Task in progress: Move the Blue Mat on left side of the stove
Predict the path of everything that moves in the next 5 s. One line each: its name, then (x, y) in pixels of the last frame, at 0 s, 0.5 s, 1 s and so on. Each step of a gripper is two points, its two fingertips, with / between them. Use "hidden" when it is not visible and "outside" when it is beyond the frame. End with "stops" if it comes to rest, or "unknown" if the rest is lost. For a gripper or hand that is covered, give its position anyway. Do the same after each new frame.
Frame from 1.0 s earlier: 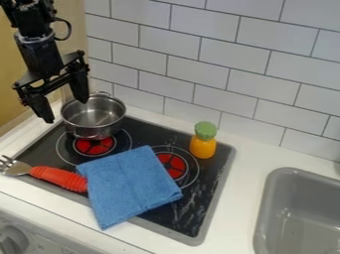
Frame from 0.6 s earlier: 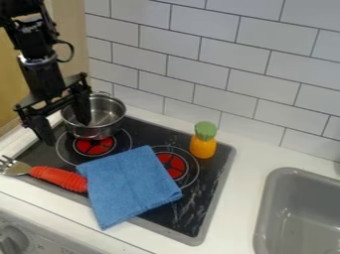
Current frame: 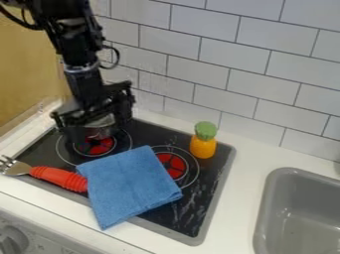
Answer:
blue folded cloth: (129, 185) (129, 185) (129, 185) (130, 186) (130, 186) (166, 185) (189, 188) (203, 192) (211, 196) (208, 202) (207, 203)
orange toy pineapple with green top: (203, 141) (203, 141) (203, 141) (203, 141) (203, 141) (205, 141) (215, 139) hidden hidden (220, 138) (220, 138)
black robot gripper: (84, 148)/(122, 127) (106, 171)/(148, 158) (107, 186)/(150, 179) (109, 188)/(151, 181) (109, 189)/(151, 181) (147, 186)/(189, 180) (171, 188)/(213, 185) (184, 191)/(227, 189) (192, 194)/(236, 194) (182, 187)/(229, 182) (162, 164)/(209, 158)

